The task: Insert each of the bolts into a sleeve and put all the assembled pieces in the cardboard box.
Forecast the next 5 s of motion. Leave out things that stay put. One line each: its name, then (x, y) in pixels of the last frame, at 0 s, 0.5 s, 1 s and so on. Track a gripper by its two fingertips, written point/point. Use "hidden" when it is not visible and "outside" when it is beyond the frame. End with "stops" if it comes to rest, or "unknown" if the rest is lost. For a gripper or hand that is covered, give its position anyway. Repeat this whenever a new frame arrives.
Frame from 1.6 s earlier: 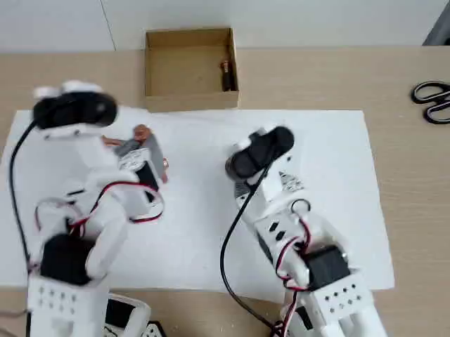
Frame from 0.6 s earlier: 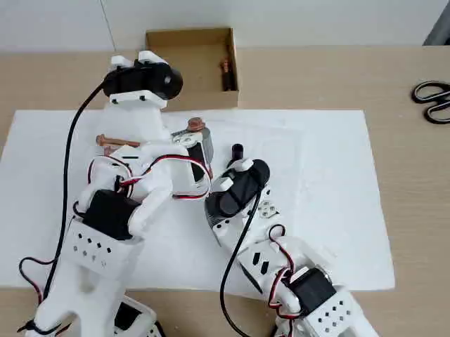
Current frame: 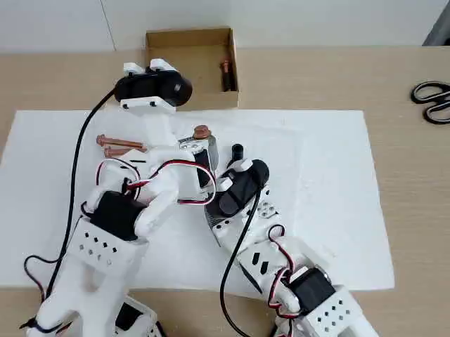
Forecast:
copper bolt: (202, 140) (203, 144) (204, 148) (203, 156) (201, 167) (202, 176) (202, 176) (204, 180) (205, 184) (205, 185) hidden
left gripper: (196, 138)/(211, 136) (197, 141)/(212, 140) (198, 145)/(212, 144) (197, 153)/(211, 152) (194, 165)/(209, 164) (195, 175)/(210, 175) (195, 173)/(210, 174) (197, 178)/(210, 179) (197, 183)/(211, 184) (194, 185)/(213, 187) (184, 185)/(221, 190)

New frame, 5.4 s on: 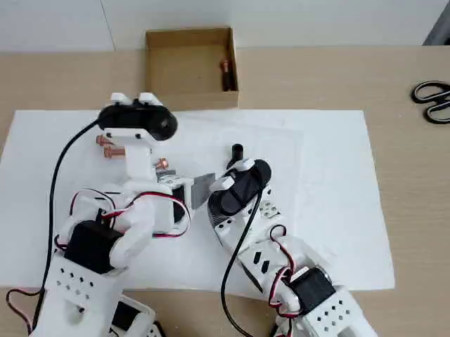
left gripper: (172, 171)/(214, 173) (136, 178)/(180, 180) (100, 185)/(146, 186) (86, 189)/(133, 189) stops
right gripper: (212, 195)/(226, 185) (214, 140)/(228, 133) (216, 85)/(230, 81) (215, 66)/(231, 62) (212, 70)/(231, 65) (209, 74)/(231, 69) (218, 74)/(242, 70) (235, 71)/(262, 69) (250, 78)/(277, 78) (253, 125)/(275, 124) (254, 158)/(263, 144)

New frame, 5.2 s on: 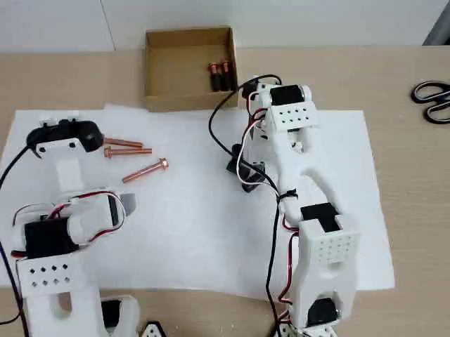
right gripper: (255, 167)/(257, 145) (243, 176)/(235, 152) (239, 178)/(231, 156) (246, 178)/(240, 157) (243, 179)/(237, 160) (245, 184)/(239, 163) (248, 190)/(242, 167) (251, 195)/(245, 171) (252, 194)/(245, 171) (252, 192)/(246, 172) (253, 191)/(247, 174)

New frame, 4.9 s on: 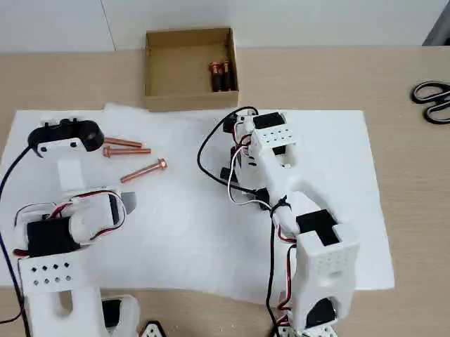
copper bolt: (144, 171) (144, 171) (144, 171) (144, 171) (144, 171) (144, 171) (145, 170) (149, 168) (153, 165) (155, 163) (148, 165)
left gripper: (88, 191)/(135, 192) (88, 191)/(135, 192) (88, 191)/(135, 192) (86, 189)/(133, 190) (104, 175)/(139, 187) (124, 159)/(145, 177) (138, 158)/(156, 176) (143, 159)/(158, 173) (148, 159)/(160, 169) (151, 159)/(161, 166) (145, 159)/(156, 165)
right gripper: (252, 191)/(246, 173) (256, 189)/(249, 175) (256, 188)/(250, 174) (255, 184)/(248, 170) (259, 177)/(254, 163) (270, 175)/(266, 160) stops

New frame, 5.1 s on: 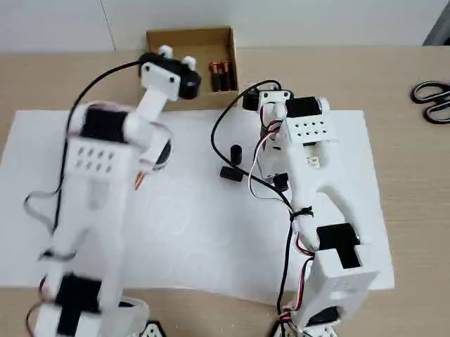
copper bolt: (146, 166) (130, 190) (132, 204) (135, 210) (135, 210) (135, 209) (134, 208) (136, 185) (138, 162) (142, 146) (146, 134)
left gripper: (143, 159)/(155, 165) (127, 180)/(138, 183) (130, 193)/(140, 197) (132, 198)/(144, 202) (133, 197)/(146, 201) (133, 196)/(145, 200) (133, 195)/(143, 199) (134, 176)/(146, 178) (135, 157)/(149, 157) (136, 142)/(151, 140) (138, 130)/(152, 126)
right gripper: (269, 177)/(265, 162) (269, 177)/(265, 162) (269, 177)/(265, 162) (269, 177)/(265, 162) (269, 177)/(265, 162) (269, 177)/(265, 162) (269, 177)/(265, 162) (261, 173)/(265, 161) (253, 169)/(264, 160) (243, 172)/(257, 164) (231, 179)/(245, 171)

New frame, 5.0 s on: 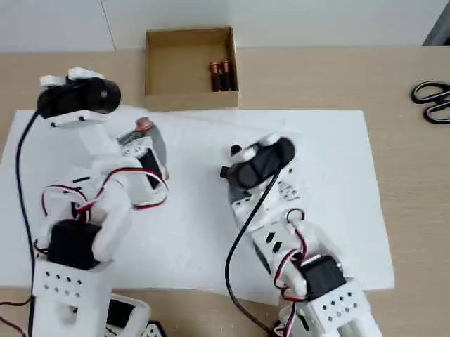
copper bolt: (146, 134) (178, 138) (207, 142) (207, 150) (214, 161) (214, 168) (214, 179) (213, 187) (214, 193) (217, 199) hidden
left gripper: (138, 130)/(152, 126) (171, 134)/(185, 130) (200, 137)/(214, 135) (200, 145)/(214, 145) (207, 156)/(221, 157) (207, 162)/(221, 164) (207, 176)/(221, 178) (206, 184)/(221, 187) (206, 190)/(220, 194) (201, 193)/(229, 209) (150, 183)/(192, 189)
right gripper: (231, 179)/(245, 171) (222, 192)/(235, 183) (212, 205)/(226, 194) (211, 203)/(225, 193) (212, 203)/(225, 193) (211, 203)/(224, 193) (210, 204)/(224, 194) (210, 204)/(223, 194) (210, 204)/(223, 194) (210, 204)/(224, 194) (231, 193)/(246, 185)

